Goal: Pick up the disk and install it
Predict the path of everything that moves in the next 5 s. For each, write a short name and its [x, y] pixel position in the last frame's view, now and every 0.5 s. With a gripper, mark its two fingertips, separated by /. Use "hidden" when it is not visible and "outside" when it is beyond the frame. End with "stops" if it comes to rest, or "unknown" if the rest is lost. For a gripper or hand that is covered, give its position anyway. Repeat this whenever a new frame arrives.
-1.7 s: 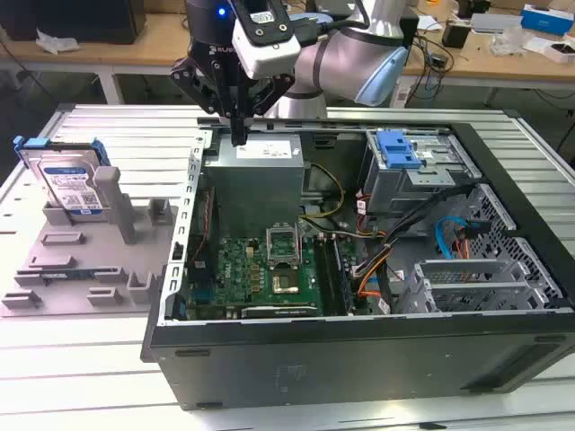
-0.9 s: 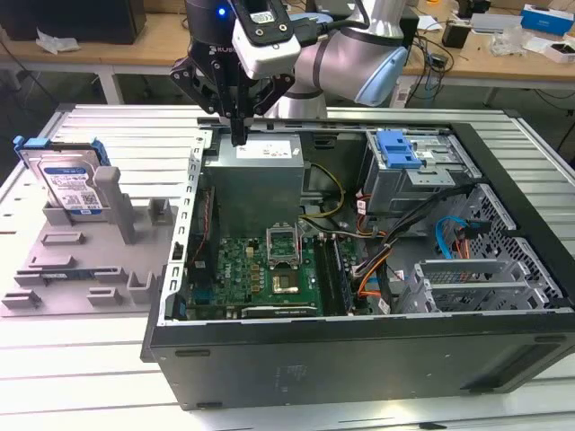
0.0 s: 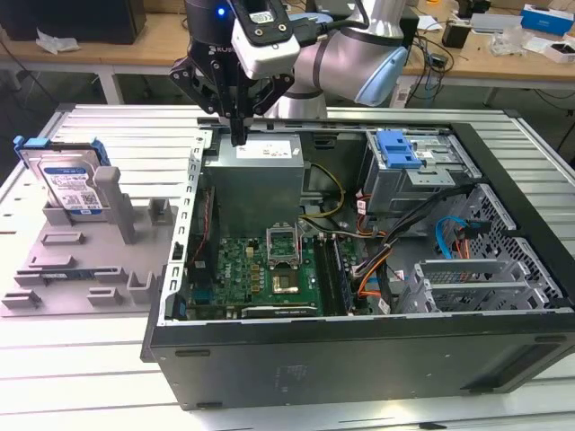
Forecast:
gripper: [237, 141]/[236, 141] [215, 141]/[214, 141] [197, 139]/[196, 139] [183, 137]/[182, 137] [163, 135]/[162, 135] [145, 132]/[145, 132] [126, 127]/[126, 127] [112, 124]/[111, 124] [96, 119]/[96, 119] [82, 116]/[81, 116] [74, 115]/[73, 115]

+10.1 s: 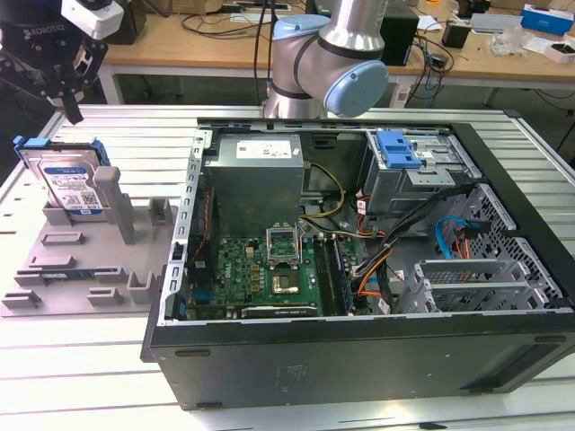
gripper: [73, 120]/[72, 120] [72, 121]/[72, 121] [72, 121]/[72, 121] [72, 122]/[72, 122] [76, 121]/[69, 126] [80, 117]/[64, 130] [82, 117]/[65, 132] [87, 118]/[72, 133] [87, 118]/[73, 133] [88, 113]/[75, 128] [85, 117]/[74, 132]

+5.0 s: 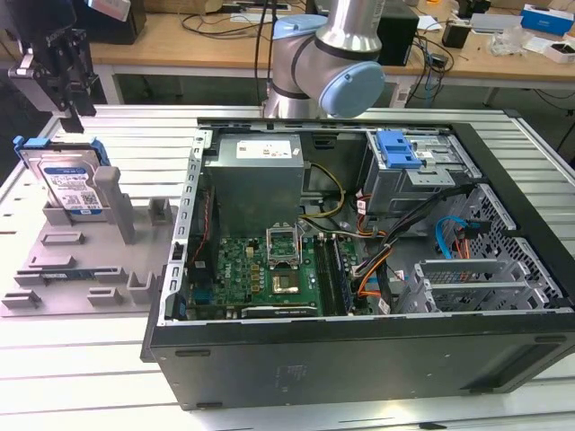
gripper: [85, 117]/[74, 132] [79, 118]/[68, 133] [65, 118]/[53, 133] [54, 120]/[41, 135] [47, 122]/[35, 137] [42, 125]/[30, 140] [41, 125]/[30, 141] [41, 128]/[30, 144] [41, 131]/[30, 147] stops

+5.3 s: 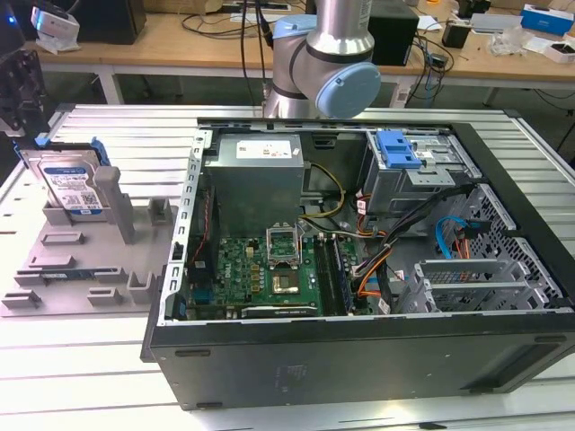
gripper: [40, 133]/[28, 149] [40, 134]/[29, 149] [41, 135]/[30, 151] [42, 136]/[31, 153] [43, 138]/[32, 154] [44, 140]/[33, 157] [44, 142]/[34, 158] [45, 143]/[35, 159] [46, 145]/[36, 161] stops

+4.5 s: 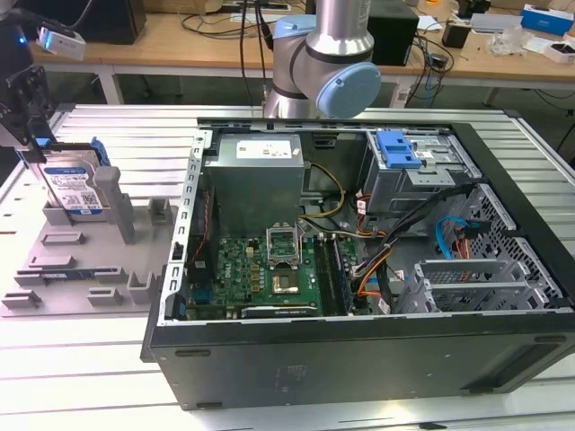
gripper: [46, 146]/[37, 163] [47, 148]/[38, 164] [48, 150]/[39, 166] [49, 151]/[39, 167] [50, 153]/[41, 169] [51, 155]/[42, 171] [51, 156]/[42, 172] [51, 159]/[44, 171] stops

